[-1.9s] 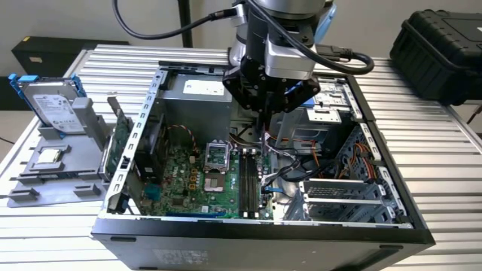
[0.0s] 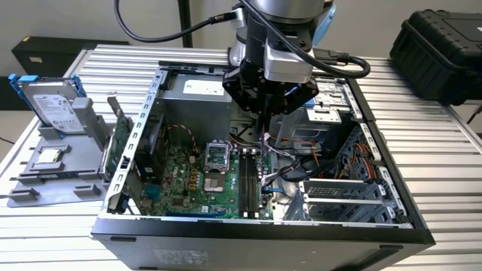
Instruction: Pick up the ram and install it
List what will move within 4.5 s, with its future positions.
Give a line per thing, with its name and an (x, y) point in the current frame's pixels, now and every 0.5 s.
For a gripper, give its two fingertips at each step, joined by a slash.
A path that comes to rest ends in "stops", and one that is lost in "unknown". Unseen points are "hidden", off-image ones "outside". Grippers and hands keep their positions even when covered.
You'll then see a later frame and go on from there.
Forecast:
RAM stick: (261, 135) (261, 135) (261, 136) (261, 137) (261, 140) (260, 142) stops
gripper: (261, 129)/(261, 129) (261, 128)/(261, 128) (261, 129)/(261, 129) (260, 129)/(260, 129) (260, 132)/(260, 132) (259, 136)/(259, 136) stops

